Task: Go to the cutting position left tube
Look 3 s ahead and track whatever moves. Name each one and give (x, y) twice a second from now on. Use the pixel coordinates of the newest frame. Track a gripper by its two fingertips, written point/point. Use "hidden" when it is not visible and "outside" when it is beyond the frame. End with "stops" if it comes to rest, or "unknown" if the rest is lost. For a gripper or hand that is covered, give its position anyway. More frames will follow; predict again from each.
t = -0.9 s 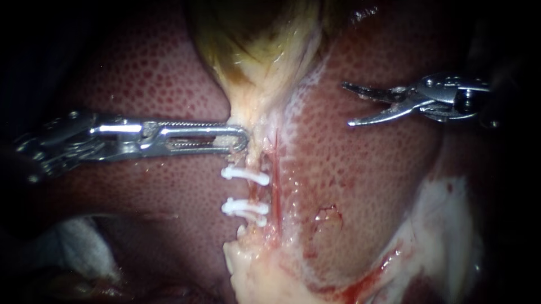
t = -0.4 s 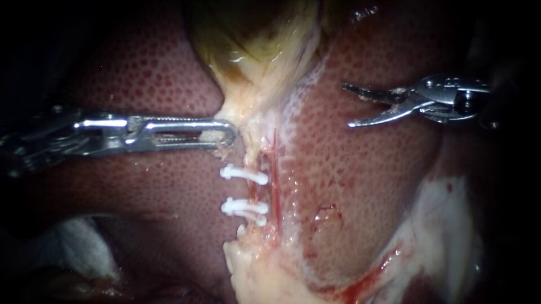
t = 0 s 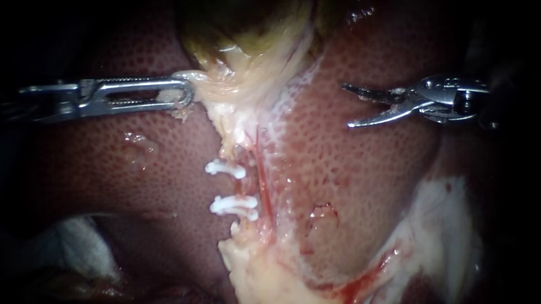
right gripper: (341, 85)/(347, 126) (327, 104)/(332, 144) (260, 173)/(263, 212) (239, 173)/(240, 210) (237, 177)/(229, 211) (232, 178)/(218, 211) (227, 177)/(211, 209)

